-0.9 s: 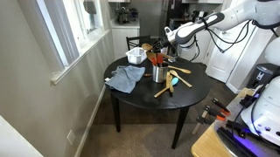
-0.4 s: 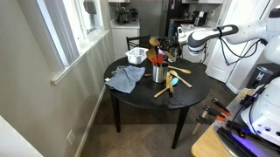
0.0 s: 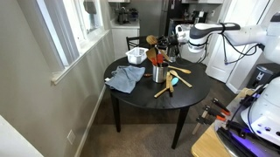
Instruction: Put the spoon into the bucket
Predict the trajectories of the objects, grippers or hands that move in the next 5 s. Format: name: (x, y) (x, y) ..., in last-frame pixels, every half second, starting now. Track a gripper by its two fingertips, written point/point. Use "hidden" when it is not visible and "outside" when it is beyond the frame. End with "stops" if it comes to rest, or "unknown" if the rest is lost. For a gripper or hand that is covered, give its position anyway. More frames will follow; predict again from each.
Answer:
wooden spoon: (158, 48) (156, 39) (162, 48) (162, 48) (159, 44) (156, 43) (155, 60) (154, 64) stops
gripper: (151, 45)/(152, 46) (151, 36)/(152, 37) (157, 45)/(158, 46) (157, 46)/(158, 47) (155, 41)/(156, 42) (152, 38)/(152, 39) (152, 37)/(153, 39) (153, 37)/(155, 41) (154, 41)/(156, 48) (156, 43)/(158, 51) (159, 43)/(161, 52)

